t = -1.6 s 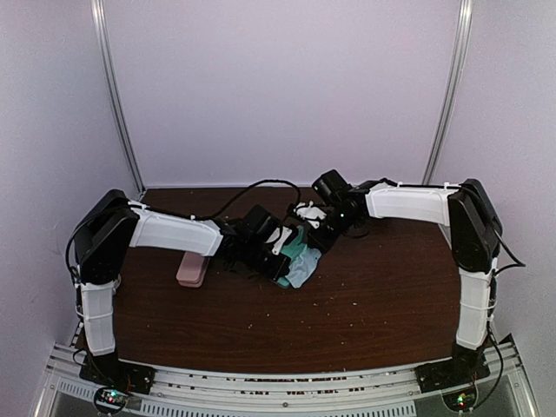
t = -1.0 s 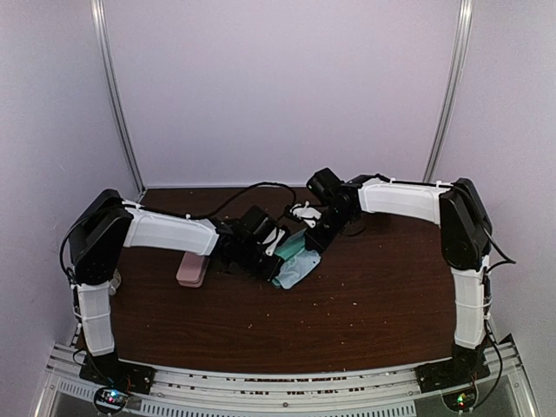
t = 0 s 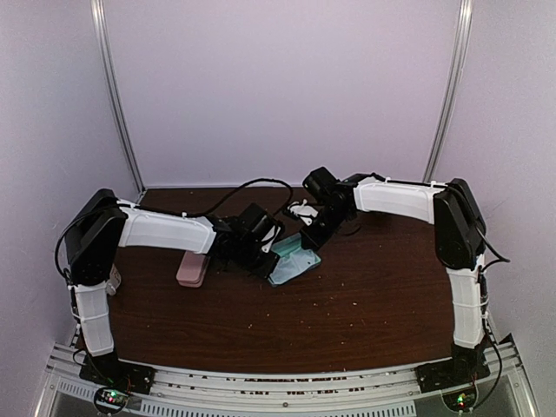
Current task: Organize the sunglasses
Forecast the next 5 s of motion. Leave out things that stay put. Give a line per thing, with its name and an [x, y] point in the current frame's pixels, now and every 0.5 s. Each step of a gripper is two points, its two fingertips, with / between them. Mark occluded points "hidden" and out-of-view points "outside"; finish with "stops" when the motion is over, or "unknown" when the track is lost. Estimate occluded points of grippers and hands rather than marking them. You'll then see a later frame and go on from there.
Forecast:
brown sunglasses: hidden hidden hidden hidden [256, 237] [256, 237] [256, 237] [256, 237] [256, 237] [241, 214] [216, 178]
robot's left gripper: [270, 267]/[270, 267] [268, 266]/[268, 266] [268, 264]/[272, 266] [265, 257]/[273, 261] [244, 246]/[254, 252] [216, 235]/[229, 243] [228, 229]/[239, 235] [234, 225]/[244, 230] [238, 237]/[241, 238] [231, 218]/[232, 218] [194, 171]/[194, 171]
robot's right gripper: [304, 247]/[305, 246] [303, 244]/[304, 244] [301, 246]/[307, 242] [302, 247]/[309, 242] [326, 239]/[334, 233] [340, 225]/[351, 218] [344, 241]/[356, 233] [345, 241]/[357, 233] [344, 241]/[356, 233] [344, 240]/[356, 232] [343, 207]/[356, 200]

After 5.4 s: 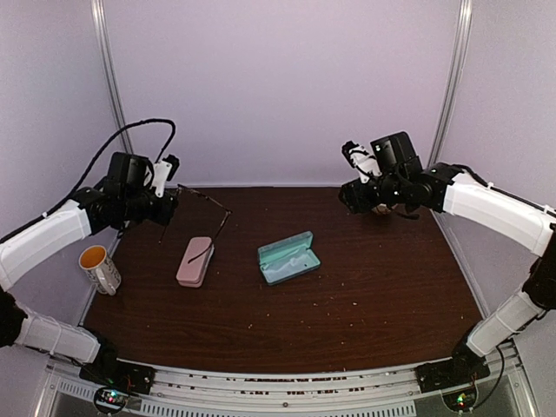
brown sunglasses: [200, 211] [215, 228] [230, 245] [251, 248] [262, 246] [265, 245] [265, 241] [266, 233] [270, 226] [274, 217] [280, 201]
robot's left gripper: [175, 203]/[176, 203] [187, 232]/[188, 232] [208, 233]/[209, 233] [231, 231]/[232, 232] [243, 233]/[243, 233] [244, 233]/[244, 233] [245, 228]/[245, 228] [247, 224]/[249, 225] [256, 221]/[260, 224] [266, 216]/[270, 220] [280, 217]/[282, 222]
robot's right gripper: [340, 196]/[360, 187] [337, 184]/[368, 177] [316, 196]/[337, 189] [302, 256]/[317, 246] [275, 265]/[295, 261] [268, 268]/[281, 267] [269, 267]/[279, 266] [269, 261]/[279, 259] [269, 254]/[279, 252] [272, 250]/[282, 248] [277, 236]/[287, 233]

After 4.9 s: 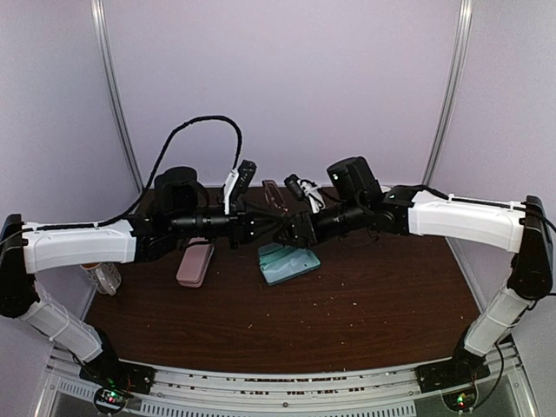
brown sunglasses: [277, 204] [300, 181] [324, 160] [315, 172] [304, 187] [292, 203] [282, 214] [277, 223] [283, 226] [292, 229] [300, 241]
robot's left gripper: [280, 217]/[282, 221] [279, 222]/[281, 228] [268, 231]/[271, 238] [269, 238]/[272, 243] [273, 225]/[276, 229] [274, 222]/[277, 226] [276, 221]/[279, 224] [276, 221]/[279, 224] [272, 224]/[277, 228] [262, 230]/[268, 236] [245, 234]/[256, 245]
robot's right gripper: [275, 238]/[285, 236] [294, 214]/[306, 212] [313, 191]/[324, 190] [309, 191]/[318, 191] [301, 213]/[307, 212] [290, 239]/[295, 237] [281, 252]/[287, 249] [275, 259]/[282, 255] [277, 261]/[286, 256] [299, 263]/[309, 254] [318, 264]/[324, 248]

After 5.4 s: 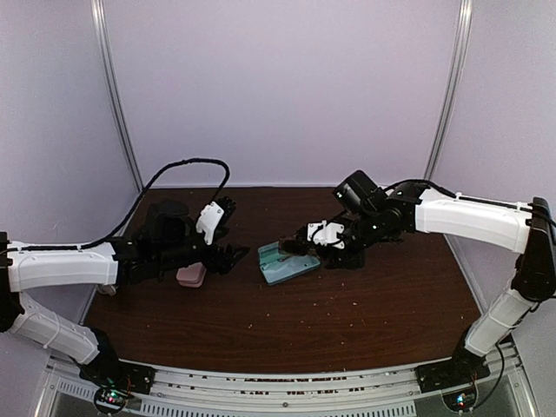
brown sunglasses: [306, 250] [341, 272] [362, 285] [362, 285] [362, 285] [362, 284] [355, 276] [346, 266] [325, 265] [303, 268] [294, 268]
robot's left gripper: [228, 231]/[248, 249] [221, 237]/[241, 256] [224, 240]/[243, 259] [228, 246]/[245, 265] [228, 247]/[245, 266] [228, 248]/[245, 267] [228, 248]/[245, 266] [225, 244]/[242, 261] [221, 244]/[238, 261] stops
robot's right gripper: [326, 267]/[327, 249] [333, 276]/[329, 258] [343, 274]/[341, 256] [360, 279]/[360, 267] [361, 283]/[361, 274] [361, 281]/[362, 276] [361, 279]/[361, 276] [350, 264]/[349, 260] [321, 255]/[320, 252] [299, 262]/[297, 258] [293, 262]/[291, 259]

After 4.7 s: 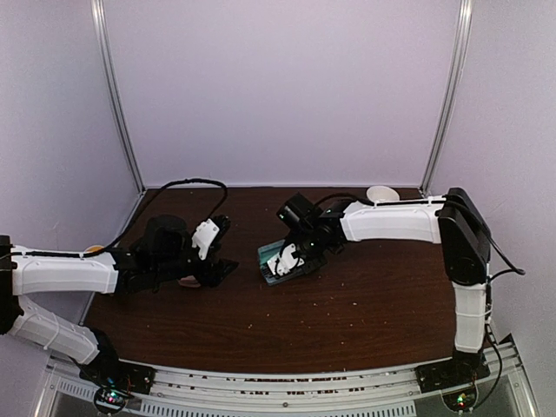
robot's left gripper: [220, 247]/[236, 263] [219, 247]/[236, 264] [220, 246]/[237, 262] [220, 246]/[237, 263] [215, 238]/[237, 259] [199, 219]/[228, 237] [218, 224]/[243, 241] [247, 213]/[265, 222] [273, 214]/[283, 219] [276, 232]/[282, 235] [277, 245]/[280, 246]
robot's right gripper: [296, 263]/[294, 259] [291, 262]/[289, 259] [290, 266]/[288, 263] [293, 271]/[287, 258] [296, 262]/[292, 244] [308, 262]/[316, 222] [325, 224]/[358, 210] [325, 254]/[353, 251] [315, 268]/[337, 271] [299, 267]/[312, 270] [294, 272]/[304, 275]

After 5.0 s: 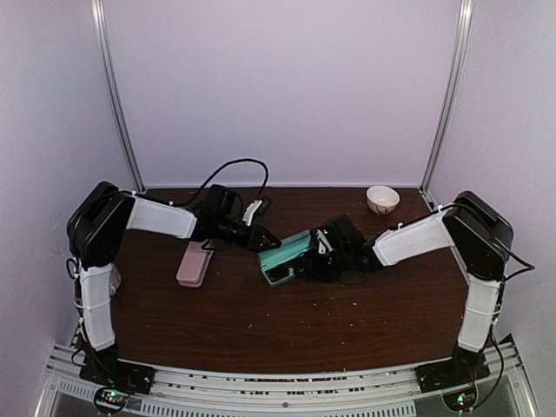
blue-grey glasses case with teal lining: [288, 258] [288, 259] [288, 259] [288, 261] [286, 261] [284, 261] [281, 260] [271, 257] stops
robot's left gripper: [277, 245]/[280, 246] [278, 246]/[280, 246] [279, 246]/[280, 247] [281, 249]/[282, 249] [287, 272]/[288, 273] [285, 272]/[287, 272] [270, 263]/[273, 264] [246, 269]/[249, 271] [204, 236]/[216, 242] [146, 216]/[172, 223] [117, 219]/[142, 222]
robot's right gripper: [294, 272]/[304, 275] [294, 274]/[301, 277] [294, 275]/[298, 276] [294, 275]/[298, 276] [293, 273]/[296, 274] [295, 271]/[298, 272] [300, 262]/[306, 263] [285, 248]/[291, 249] [274, 223]/[286, 225] [333, 177]/[359, 179] [408, 184]/[440, 193]

